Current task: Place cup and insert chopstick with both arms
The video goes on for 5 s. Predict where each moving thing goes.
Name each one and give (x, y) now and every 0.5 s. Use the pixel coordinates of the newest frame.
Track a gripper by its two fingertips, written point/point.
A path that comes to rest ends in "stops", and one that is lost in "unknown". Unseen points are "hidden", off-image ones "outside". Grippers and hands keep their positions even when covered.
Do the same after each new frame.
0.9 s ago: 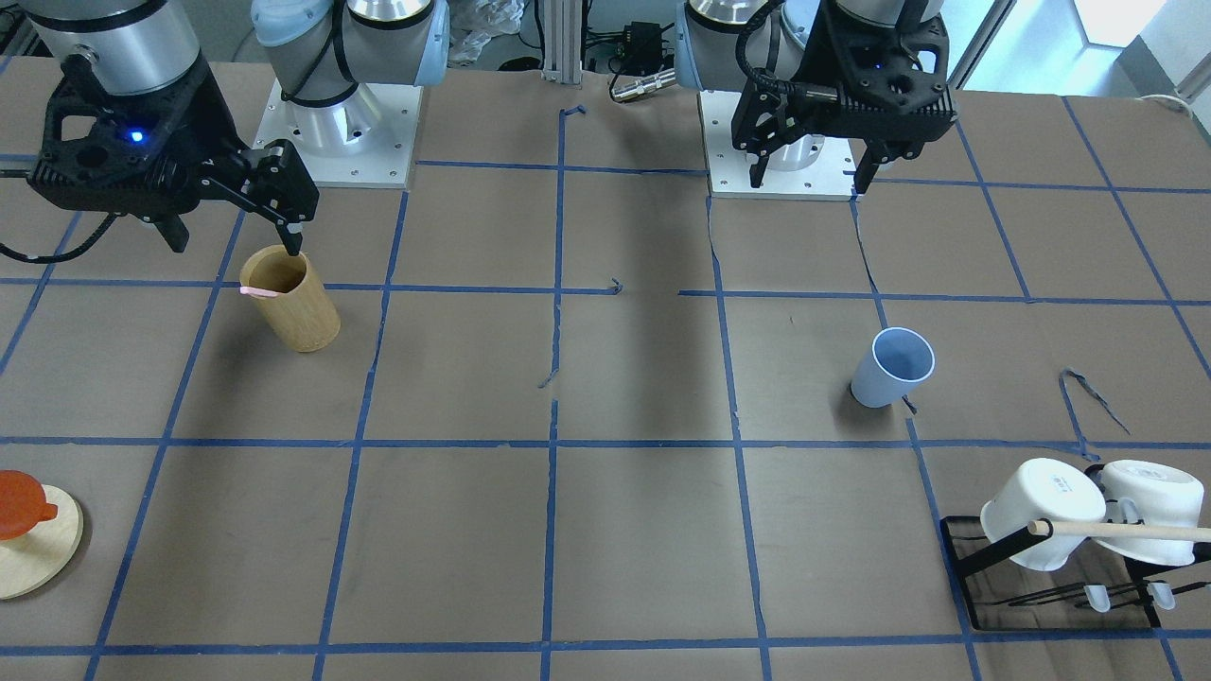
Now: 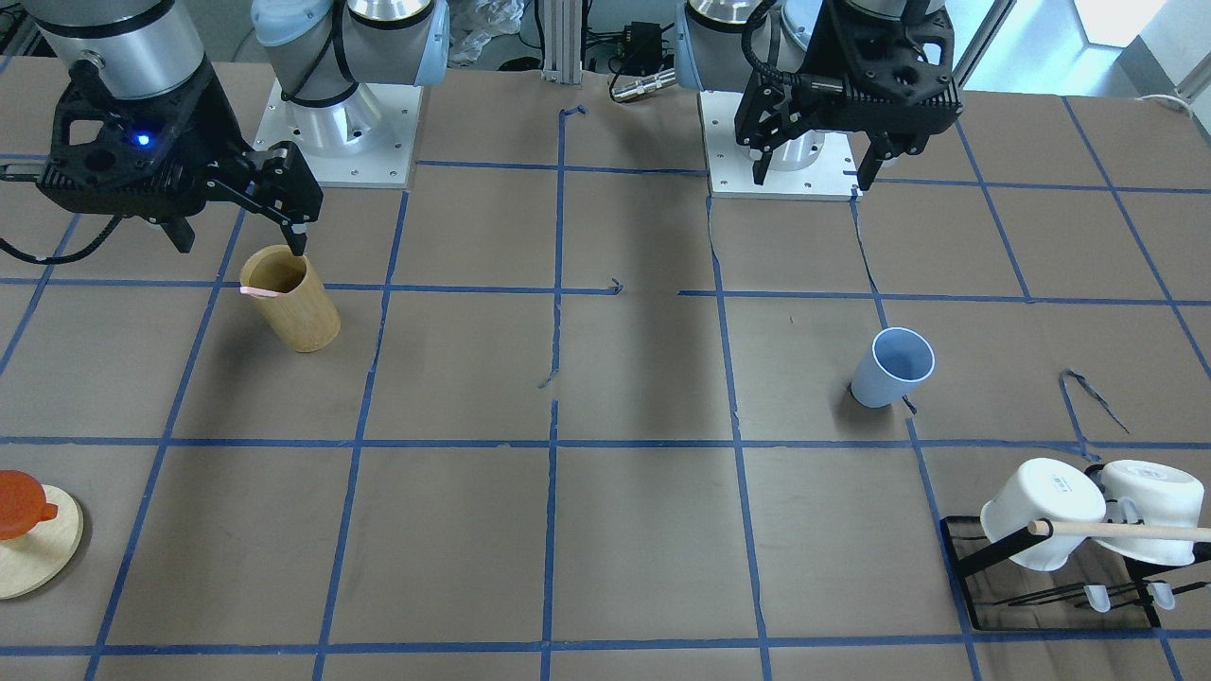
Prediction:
light blue cup: (891, 367) (891, 367) (891, 367) (891, 367) (891, 367) (891, 367) (891, 367) (895, 374) (900, 380) (812, 391) (689, 403)
pink chopstick: (276, 295) (276, 295) (276, 295) (276, 295) (276, 295) (276, 295) (276, 295) (276, 295) (276, 295) (263, 277) (243, 252)
robot's left gripper: (858, 182)/(763, 178) (858, 181)/(763, 177) (859, 180)/(763, 176) (861, 181)/(765, 176) (885, 227)/(795, 217) (916, 324)/(839, 313) (906, 346)/(848, 337) (886, 355)/(848, 349) (875, 362)/(872, 362) (800, 377)/(797, 378) (611, 392)/(608, 393)
robot's right gripper: (297, 249)/(193, 246) (296, 250)/(192, 246) (298, 251)/(196, 246) (296, 252)/(194, 248) (302, 276)/(210, 273) (295, 292)/(210, 290) (301, 291)/(224, 289) (288, 292)/(235, 290) (273, 294)/(247, 292) (261, 293)/(253, 293) (242, 268)/(234, 268)

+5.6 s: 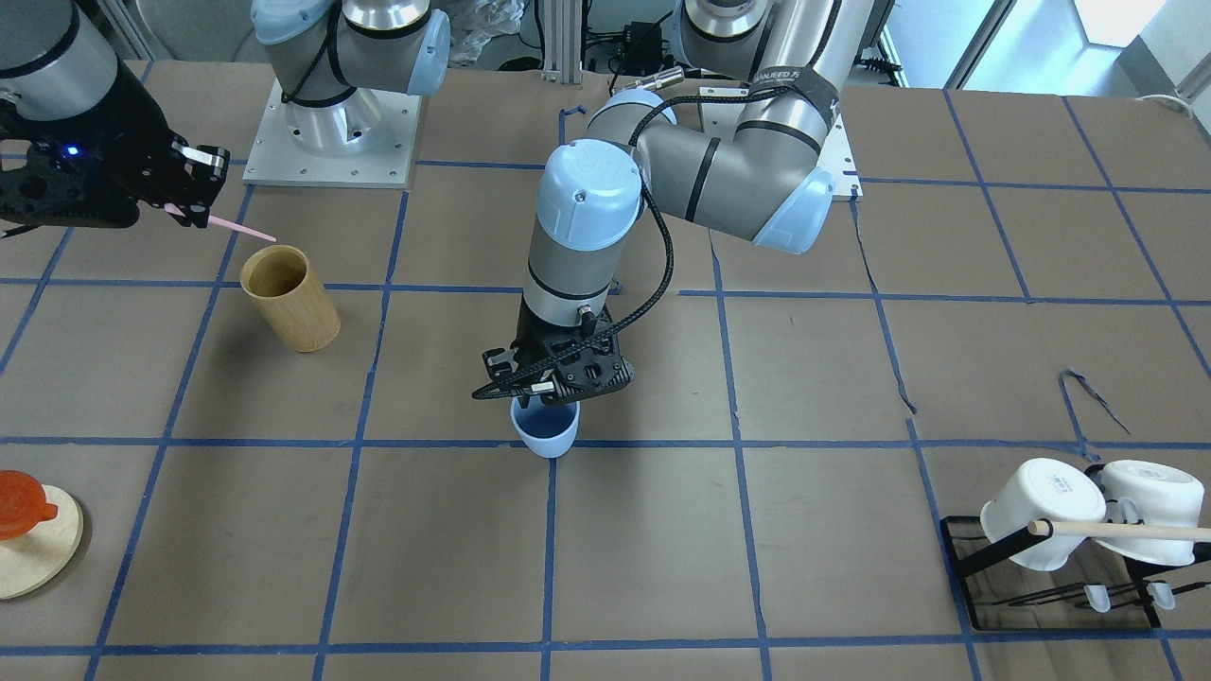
pink chopstick: (221, 223) (249, 276) (276, 329) (380, 353) (515, 365) (525, 371) (533, 386) (535, 424) stops
robot's left gripper: (548, 397)/(526, 403) (615, 389)/(536, 388) (734, 267)/(646, 258) (803, 194)/(709, 188) (821, 196)/(721, 186) (836, 203)/(735, 189) (838, 205)/(737, 191) stops
robot's right gripper: (203, 219)/(193, 219) (191, 224)/(182, 223) (223, 296)/(213, 295) (413, 336)/(403, 335) (502, 345)/(493, 344) (527, 354)/(518, 353) (524, 356)/(515, 356) (541, 365)/(490, 364) (487, 353)/(390, 345) (347, 311)/(241, 304) (324, 244)/(217, 247)

